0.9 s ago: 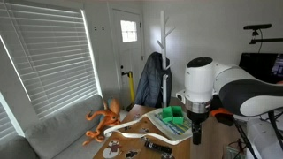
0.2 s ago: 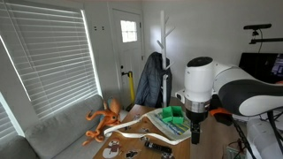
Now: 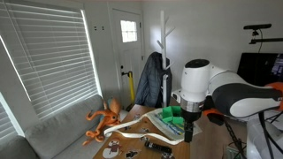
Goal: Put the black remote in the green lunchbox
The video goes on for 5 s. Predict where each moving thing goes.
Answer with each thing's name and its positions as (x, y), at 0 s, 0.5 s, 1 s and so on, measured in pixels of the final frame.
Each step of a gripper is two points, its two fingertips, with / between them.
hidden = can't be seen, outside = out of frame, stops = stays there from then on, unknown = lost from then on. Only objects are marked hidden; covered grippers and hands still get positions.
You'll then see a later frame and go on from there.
black remote: (158, 147) (158, 147) (158, 147) (158, 147) (158, 147) (158, 147) (157, 146) (157, 146) (158, 137) (162, 117) (175, 108)
gripper: (187, 125)/(187, 140) (175, 127)/(172, 139) (171, 134)/(167, 145) (170, 134)/(167, 145) (166, 135)/(164, 148) (163, 139)/(160, 152) (162, 144)/(158, 156) (160, 147)/(158, 154) (157, 140)/(155, 144) (165, 118)/(161, 120) (177, 110)/(172, 110)

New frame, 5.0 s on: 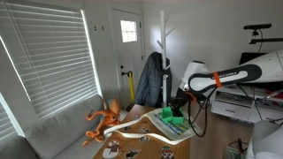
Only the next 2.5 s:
gripper: (177, 110)/(172, 110) (178, 110)/(173, 109) (183, 111)/(178, 109) (180, 110)/(176, 108) (179, 112)/(174, 110) (179, 113)/(174, 112)

